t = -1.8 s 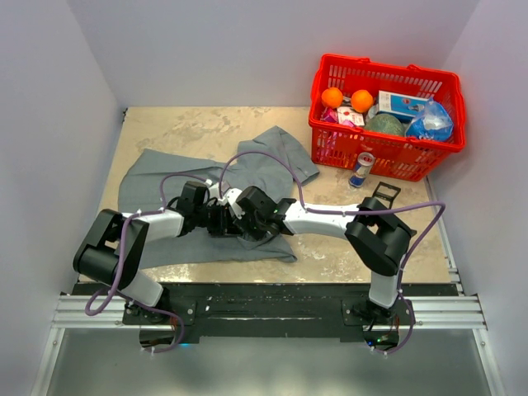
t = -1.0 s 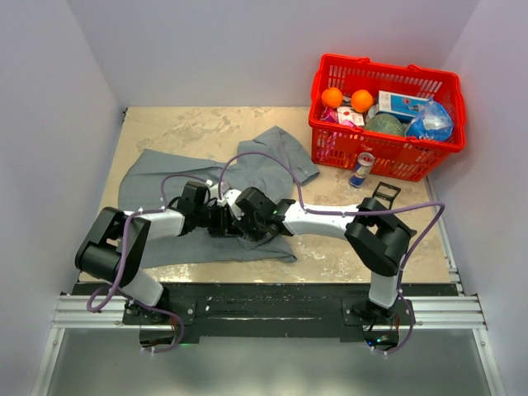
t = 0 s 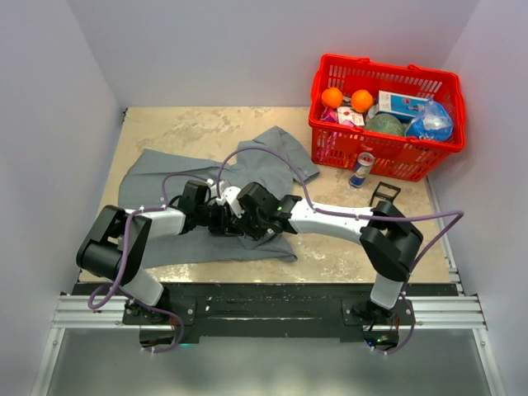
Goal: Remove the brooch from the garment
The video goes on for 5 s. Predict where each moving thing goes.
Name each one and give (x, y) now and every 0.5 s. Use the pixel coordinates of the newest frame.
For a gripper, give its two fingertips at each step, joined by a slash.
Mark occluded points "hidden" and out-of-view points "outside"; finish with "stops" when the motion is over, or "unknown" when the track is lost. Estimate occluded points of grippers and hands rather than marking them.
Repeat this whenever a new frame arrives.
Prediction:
robot's right gripper: (248, 233)/(251, 227) (248, 236)/(251, 232) (250, 233)/(251, 232) (250, 229)/(250, 229) (249, 228)/(249, 228) (258, 204)/(258, 204) (252, 212)/(252, 212) (257, 238)/(258, 236) (259, 241)/(260, 239) (252, 238)/(253, 236) (260, 236)/(261, 235)

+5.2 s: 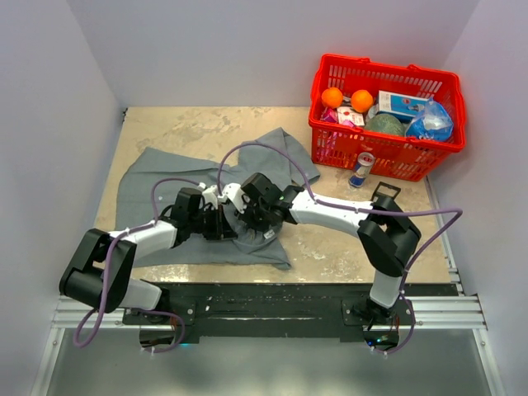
robot's left gripper: (236, 235)/(236, 235) (236, 236)/(236, 236) (236, 236)/(236, 236) (235, 237)/(235, 237) (235, 237)/(235, 237) (235, 238)/(235, 238) (238, 237)/(238, 237) (241, 236)/(241, 236) (244, 227)/(244, 227) (242, 225)/(242, 225) (242, 235)/(242, 235)
robot's right gripper: (251, 227)/(252, 225) (246, 234)/(250, 226) (244, 241)/(250, 234) (245, 241)/(251, 235) (247, 241)/(251, 237) (249, 236)/(250, 235) (258, 230)/(259, 229) (254, 226)/(255, 225) (258, 214)/(258, 213) (261, 199)/(261, 199) (251, 232)/(252, 231)

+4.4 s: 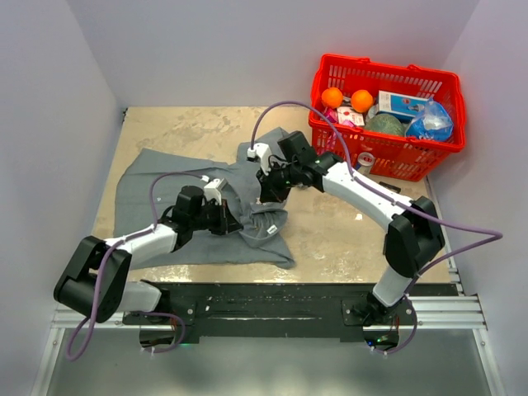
robot's left gripper: (242, 226)/(242, 226) (242, 233)/(242, 233) (240, 232)/(240, 232) (237, 230)/(237, 230) (240, 232)/(240, 232) (240, 232)/(240, 232) (240, 232)/(240, 232) (240, 233)/(240, 233) (240, 233)/(240, 233) (244, 225)/(244, 225) (246, 216)/(246, 216)
robot's right gripper: (261, 200)/(261, 200) (253, 226)/(253, 225) (251, 230)/(252, 228) (258, 232)/(259, 229) (258, 232)/(257, 223) (255, 232)/(253, 225) (256, 235)/(254, 228) (256, 234)/(254, 230) (254, 229)/(254, 229) (253, 216)/(253, 215) (262, 203)/(262, 203)

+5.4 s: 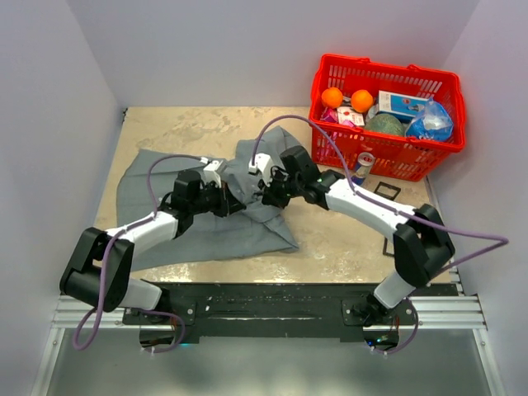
grey shirt: (210, 203) (212, 204) (215, 204) (216, 205) (217, 206) (219, 208) (221, 211) stops
robot's left gripper: (244, 206)/(244, 206) (249, 203)/(255, 205) (254, 215)/(259, 213) (259, 215)/(259, 215) (256, 214)/(256, 214) (254, 214)/(258, 218) (267, 214)/(270, 217) (272, 210)/(277, 209) (267, 219)/(274, 218) (271, 223)/(278, 220) (278, 219)/(278, 219)
robot's right gripper: (264, 200)/(264, 199) (263, 195)/(263, 194) (264, 207)/(264, 206) (267, 214)/(268, 214) (270, 207)/(271, 207) (272, 209)/(272, 209) (278, 202)/(278, 202) (275, 215)/(275, 215) (279, 212)/(279, 212) (280, 204)/(280, 204) (277, 205)/(277, 205)

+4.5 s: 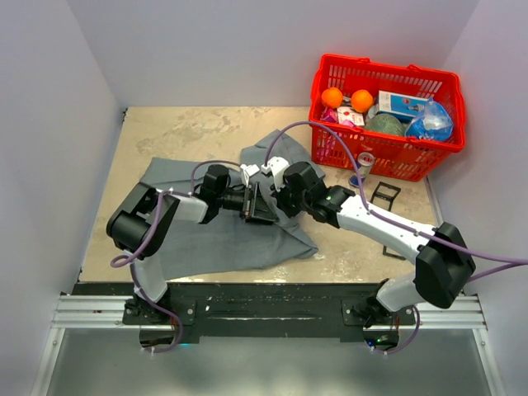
robot's left gripper: (271, 223)/(278, 219) (278, 220)/(278, 220) (275, 225)/(275, 225) (275, 226)/(275, 226) (274, 225)/(274, 225) (273, 226)/(273, 226) (272, 227)/(272, 227) (271, 228)/(271, 228) (270, 232)/(270, 232) stops
robot's right gripper: (280, 204)/(280, 204) (277, 206)/(278, 206) (281, 215)/(282, 215) (284, 217)/(284, 217) (283, 215)/(283, 215) (283, 218)/(283, 218) (283, 220)/(283, 220) (285, 219)/(285, 219) (282, 226)/(282, 225) (277, 226)/(281, 222) (277, 220)/(278, 218)

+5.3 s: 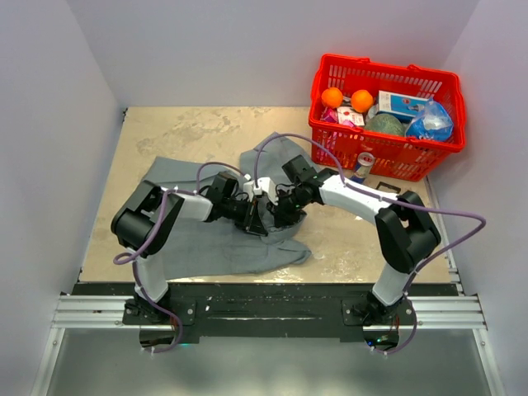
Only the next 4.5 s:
robot's left gripper: (266, 233)/(266, 233) (264, 234)/(264, 234) (261, 235)/(267, 236) (254, 220)/(262, 221) (256, 218)/(263, 217) (269, 223)/(275, 224) (273, 229)/(273, 229) stops
robot's right gripper: (276, 226)/(276, 224) (275, 245)/(275, 244) (277, 247)/(277, 245) (281, 233)/(281, 229) (274, 243)/(274, 240) (281, 246)/(282, 243) (284, 234)/(284, 229) (280, 244)/(279, 238) (284, 237)/(282, 230) (283, 243)/(279, 236)

